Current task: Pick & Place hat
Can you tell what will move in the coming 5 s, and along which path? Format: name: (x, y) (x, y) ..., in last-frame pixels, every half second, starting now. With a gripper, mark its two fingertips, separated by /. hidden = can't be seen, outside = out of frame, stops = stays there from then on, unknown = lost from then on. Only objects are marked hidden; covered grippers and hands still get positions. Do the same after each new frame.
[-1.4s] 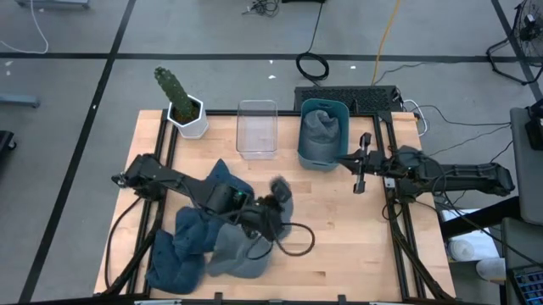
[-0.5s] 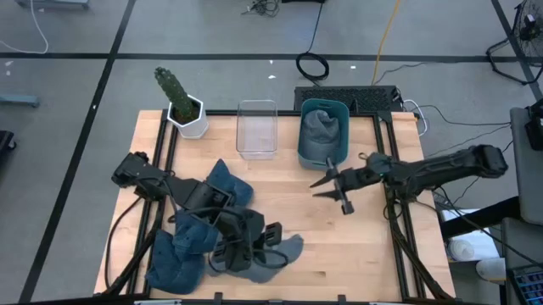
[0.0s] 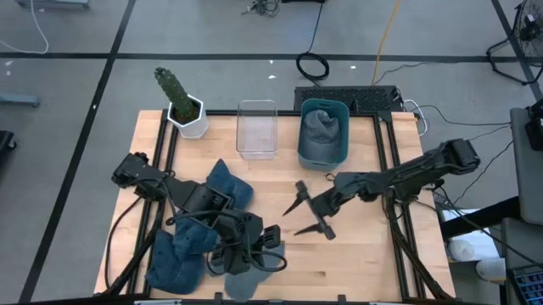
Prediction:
gray baseball cap: (254, 269) (255, 272) (255, 274) (256, 276) (256, 276) (250, 282) (254, 278) (257, 274) stops
robot's left gripper: (262, 267)/(262, 267) (260, 268)/(260, 268) (256, 279)/(256, 279) (258, 280)/(258, 280) (264, 275)/(264, 275) (251, 288)/(251, 289) (254, 291)/(254, 291) (261, 279)/(261, 279) (263, 268)/(263, 268) (263, 268)/(263, 268) (279, 264)/(275, 267)
robot's right gripper: (294, 234)/(283, 216) (289, 250)/(276, 236) (294, 256)/(280, 242) (298, 263)/(283, 250) (293, 273)/(277, 260) (292, 273)/(276, 261) (290, 271)/(274, 258) (295, 276)/(278, 264) (294, 276)/(278, 264) (289, 272)/(283, 268) (288, 268)/(288, 268)

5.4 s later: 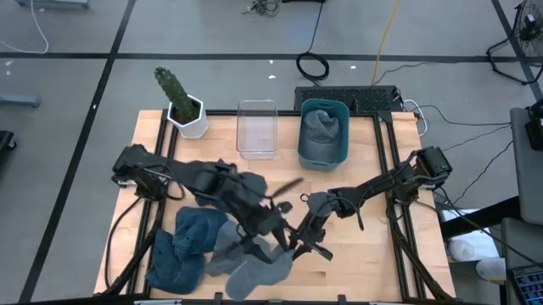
gray baseball cap: (259, 272) (293, 249) (296, 212) (300, 173) (311, 146) (320, 124) (321, 113) (324, 114) (323, 121) (321, 127) (321, 131)
robot's left gripper: (285, 253)/(270, 267) (273, 193)/(261, 219) (265, 185)/(254, 211) stops
robot's right gripper: (286, 265)/(286, 265) (283, 245)/(283, 245) (297, 215)/(297, 215) (312, 166)/(312, 166) (326, 120)/(326, 120) (331, 111)/(331, 111) (329, 101)/(329, 101) (331, 101)/(331, 101) (328, 115)/(328, 115) (328, 128)/(328, 128) (328, 129)/(328, 129)

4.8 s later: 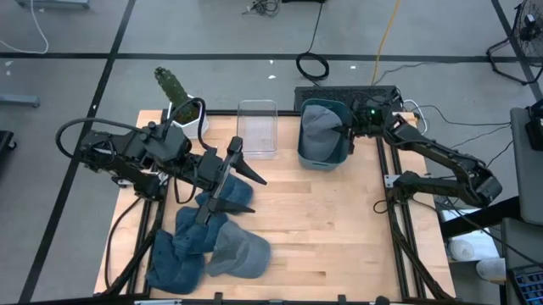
robot's right gripper: (330, 126)/(330, 126) (329, 126)/(330, 124) (327, 116)/(334, 106) (335, 108)/(345, 97) (327, 124)/(327, 124) (322, 139)/(322, 139) (321, 145)/(321, 145) (325, 133)/(325, 133) (318, 125)/(318, 125) (316, 139)/(316, 139) (317, 132)/(317, 132)

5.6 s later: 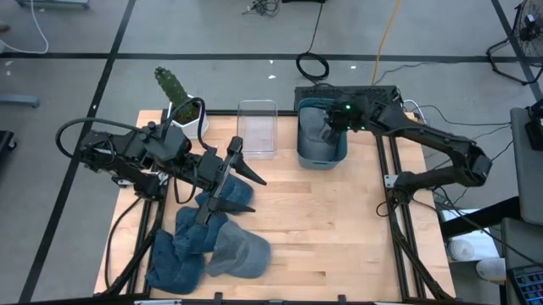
robot's left gripper: (266, 185)/(255, 210) (266, 185)/(255, 210) (266, 185)/(255, 210) (264, 190)/(252, 215) (253, 199)/(243, 221) (235, 221)/(226, 240) (223, 253)/(219, 271) (235, 268)/(232, 287) (226, 254)/(225, 272) (219, 250)/(219, 267) (220, 255)/(221, 271)
robot's right gripper: (324, 120)/(324, 120) (314, 135)/(314, 135) (307, 159)/(307, 159) (315, 173)/(315, 173) (319, 179)/(319, 179) stops

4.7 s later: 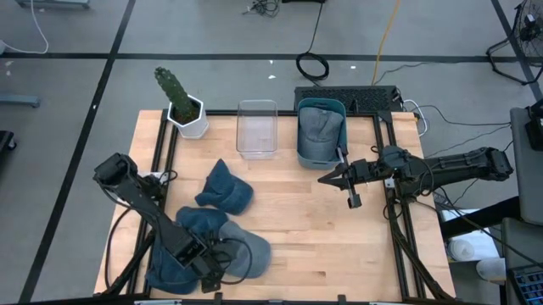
gray baseball cap: (239, 252) (239, 252) (239, 252) (239, 252) (240, 252) (241, 250) (243, 249) (247, 252) (263, 257) stops
robot's left gripper: (222, 256)/(223, 274) (218, 254)/(220, 270) (218, 253)/(219, 269) (219, 252)/(220, 268) (220, 251)/(220, 267) (226, 251)/(224, 268) (223, 259)/(223, 264) (223, 263)/(223, 263) (244, 258)/(244, 259) (255, 237)/(255, 237) (257, 239)/(257, 239)
robot's right gripper: (319, 179)/(319, 179) (319, 179)/(319, 179) (319, 179)/(319, 179) (319, 180)/(319, 180) (319, 180)/(319, 180) (318, 180)/(318, 180) (318, 180)/(318, 180) (319, 179)/(319, 179) (319, 180)/(319, 180) (308, 181)/(308, 181) (302, 180)/(302, 180)

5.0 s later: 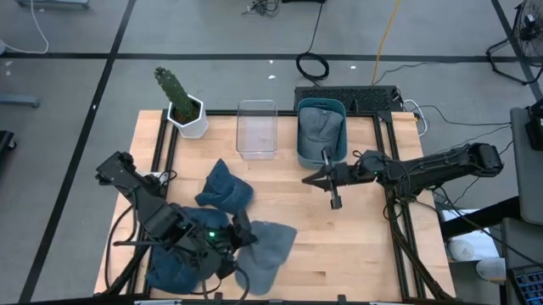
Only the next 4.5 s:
gray baseball cap: (264, 255) (269, 262) (270, 266) (272, 261) (275, 257) (277, 255) (276, 254) (275, 255) (275, 255) (272, 249)
robot's left gripper: (257, 239)/(257, 239) (264, 250)/(264, 250) (263, 253)/(263, 253) (266, 246)/(266, 246) (271, 237)/(271, 237) (270, 236)/(270, 236) (271, 233)/(270, 233) (268, 234)/(268, 234) (268, 235)/(267, 235) (272, 232)/(271, 237)
robot's right gripper: (302, 180)/(302, 180) (298, 205)/(293, 189) (287, 232)/(277, 220) (288, 240)/(276, 228) (289, 254)/(276, 244) (307, 268)/(290, 259) (289, 264)/(276, 251) (288, 262)/(280, 253) (289, 261)/(289, 261) (288, 246)/(288, 246)

